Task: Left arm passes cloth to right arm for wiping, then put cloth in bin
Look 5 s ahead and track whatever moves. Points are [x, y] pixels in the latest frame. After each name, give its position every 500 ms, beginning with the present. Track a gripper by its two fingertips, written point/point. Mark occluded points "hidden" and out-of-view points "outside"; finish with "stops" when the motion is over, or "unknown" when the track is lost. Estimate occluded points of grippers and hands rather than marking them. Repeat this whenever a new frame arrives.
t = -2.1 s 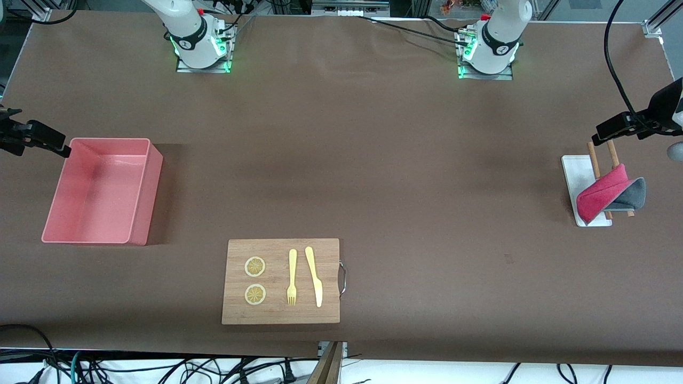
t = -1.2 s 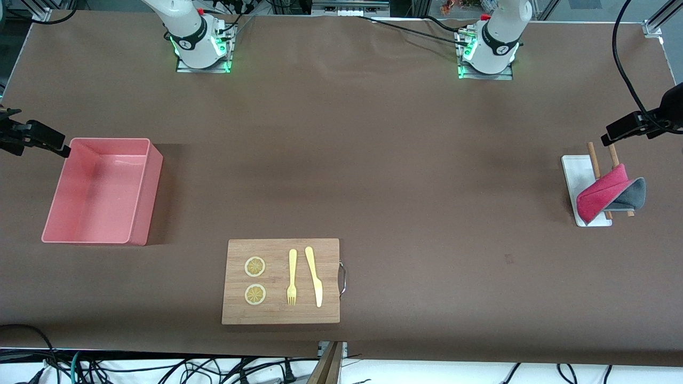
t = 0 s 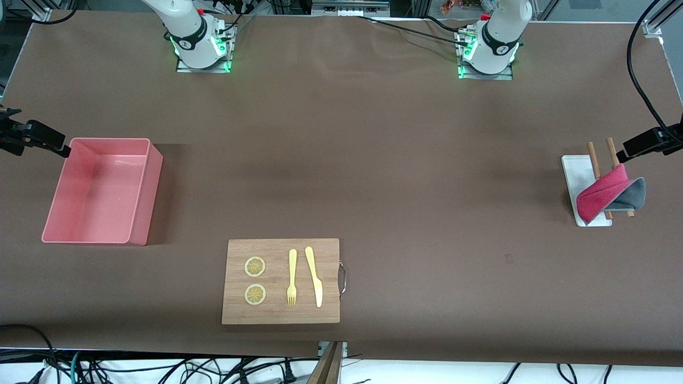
pink and grey cloth: [609, 193] [609, 193] [609, 193] [609, 193] [609, 193] [609, 193] [608, 193] [606, 194] [606, 194] [616, 192] [590, 182]
robot's left gripper: [620, 158]/[661, 151] [622, 158]/[663, 150] [623, 158]/[664, 150] [625, 159]/[665, 150] [610, 170]/[645, 163] [615, 182]/[649, 180] [614, 185]/[645, 190] [615, 184]/[639, 189] [624, 185]/[629, 186] [629, 186]/[631, 186] [642, 161]/[644, 162]
robot's right gripper: [23, 152]/[67, 154] [23, 152]/[67, 154] [25, 152]/[68, 154] [28, 152]/[72, 154] [29, 153]/[72, 154] [29, 153]/[72, 154] [29, 153]/[73, 154] [29, 153]/[73, 154] [29, 153]/[73, 154] [30, 153]/[73, 154] [47, 159]/[89, 159]

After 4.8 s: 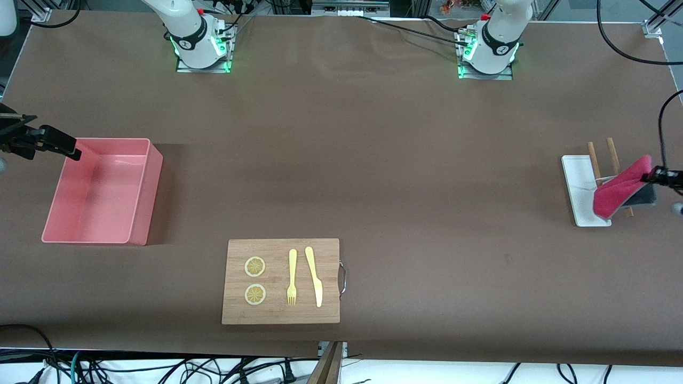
pink and grey cloth: [625, 189] [551, 174] [451, 165] [351, 156] [269, 149] [270, 155] [271, 161] [272, 164] [274, 164] [277, 162] [283, 161]
robot's left gripper: [647, 176]/[649, 177] [576, 160]/[578, 162] [454, 160]/[455, 160] [360, 153]/[360, 152] [287, 140]/[287, 139] [292, 149]/[292, 148] [288, 154]/[289, 153] [289, 156]/[289, 155] [291, 158]/[291, 157] stops
robot's right gripper: [35, 156]/[78, 157] [55, 161]/[97, 161] [95, 164]/[131, 171] [171, 180]/[200, 196] [206, 177]/[226, 198] [217, 164]/[233, 188] [215, 153]/[228, 176] [229, 170]/[244, 195] [245, 169]/[262, 194] [259, 178]/[266, 189] [263, 184]/[264, 184]

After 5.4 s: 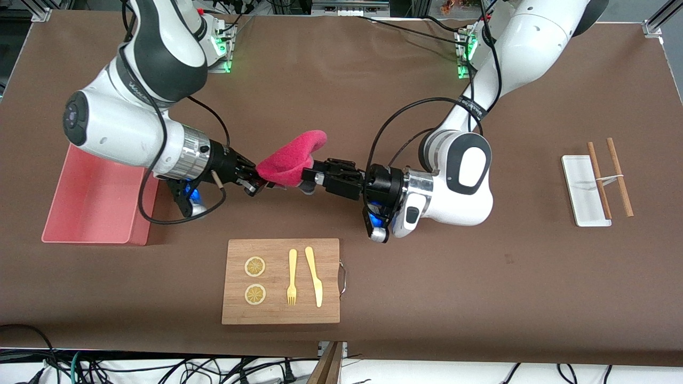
pink and grey cloth: [290, 161] [281, 187] [307, 181] [315, 172] [311, 165] [281, 172] [244, 182] [231, 183] [257, 181] [300, 179] [308, 179]
robot's left gripper: [302, 172]/[303, 163] [352, 195]/[353, 183] [387, 198]/[393, 188] [432, 164]/[453, 162] [480, 142]/[514, 139] [536, 129]/[575, 128] [564, 126]/[605, 126] [592, 125]/[636, 123] [594, 139]/[636, 132] [600, 139]/[641, 133] [587, 146]/[626, 141]
robot's right gripper: [273, 182]/[274, 183] [275, 183]/[275, 183] [286, 179]/[287, 179] [305, 171]/[306, 172] [305, 159]/[306, 159] [268, 179]/[269, 179] [207, 194]/[208, 194] [208, 195]/[209, 195] [268, 193]/[269, 193] [323, 180]/[323, 181] [333, 183]/[333, 184]

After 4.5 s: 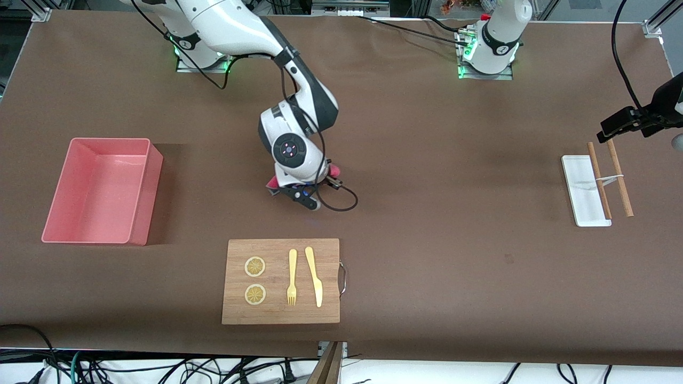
pink and grey cloth: [303, 178] [309, 180] [282, 186] [225, 194] [148, 170] [76, 156] [79, 179] [99, 196] [110, 204] stops
robot's left gripper: [600, 139]/[641, 133] [584, 147]/[624, 142] [575, 148]/[615, 146] [575, 149]/[615, 146] [574, 150]/[614, 147] [573, 151]/[613, 148] [573, 151]/[613, 148] [571, 152]/[611, 150] [570, 155]/[610, 153] [578, 155]/[620, 154] [582, 156]/[624, 154]
robot's right gripper: [327, 180]/[328, 180] [329, 185]/[329, 185] [266, 202]/[266, 202] [207, 203]/[208, 203] [128, 161]/[128, 161] [40, 150]/[41, 150] [60, 179]/[61, 179] [79, 195]/[89, 194] [45, 198]/[79, 195] [40, 189]/[79, 182] [26, 168]/[70, 154]

